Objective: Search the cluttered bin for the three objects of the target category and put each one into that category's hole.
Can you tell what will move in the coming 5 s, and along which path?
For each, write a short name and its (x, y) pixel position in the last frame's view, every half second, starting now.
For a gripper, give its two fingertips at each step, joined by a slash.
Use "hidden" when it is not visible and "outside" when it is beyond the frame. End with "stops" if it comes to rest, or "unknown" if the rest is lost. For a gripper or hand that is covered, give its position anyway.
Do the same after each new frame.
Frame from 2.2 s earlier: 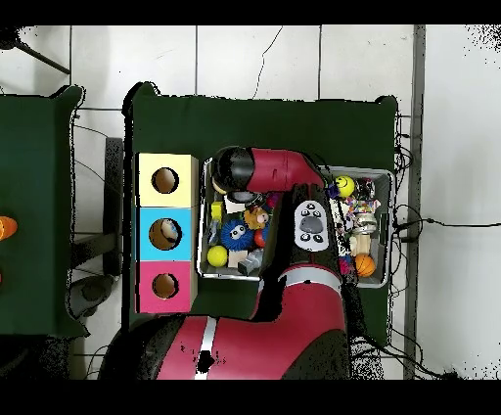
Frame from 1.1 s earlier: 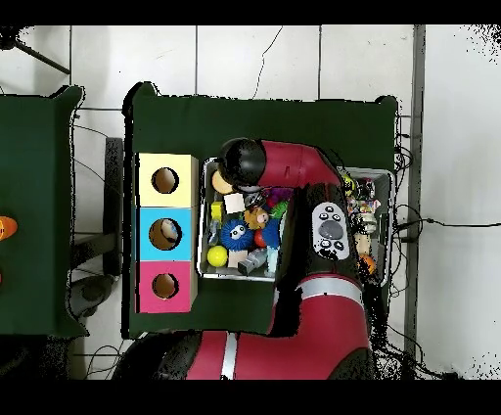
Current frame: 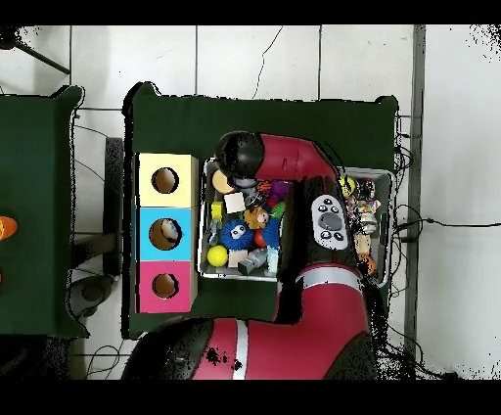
gripper: (239, 166)/(254, 164) (240, 173)/(255, 172) (237, 196)/(252, 195) (238, 194)/(253, 194) (240, 195)/(255, 194) (245, 196)/(260, 195) (249, 193)/(263, 192) (246, 185)/(261, 184) (241, 178)/(256, 176) (241, 182)/(256, 181) (243, 185)/(258, 184)

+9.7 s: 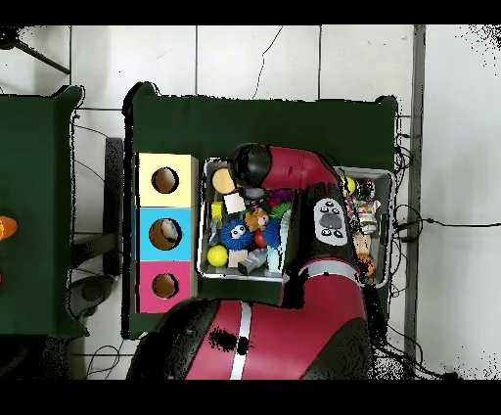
gripper: (250, 184)/(264, 183) (250, 183)/(263, 183) (251, 183)/(263, 182) (251, 183)/(263, 182) (250, 186)/(263, 186) (253, 176)/(266, 175) (248, 175)/(262, 174) (217, 211)/(231, 210) (201, 232)/(214, 231) (187, 241)/(200, 240) (162, 241)/(176, 242)

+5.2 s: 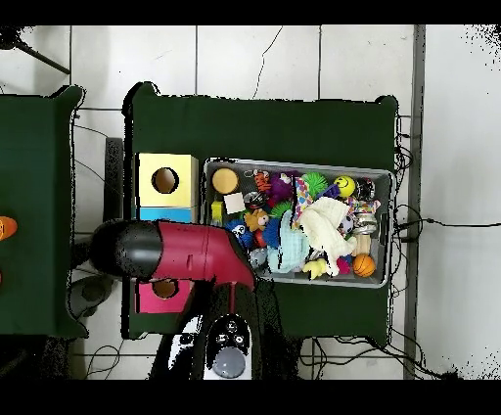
gripper: (164, 242)/(178, 243) (179, 245)/(190, 246) (182, 248)/(193, 250) (181, 249)/(192, 250) (179, 249)/(190, 250) (172, 237)/(183, 238) (164, 233)/(174, 233) (177, 230)/(187, 231) (176, 226)/(185, 227) (174, 225)/(186, 227) (171, 226)/(186, 227)

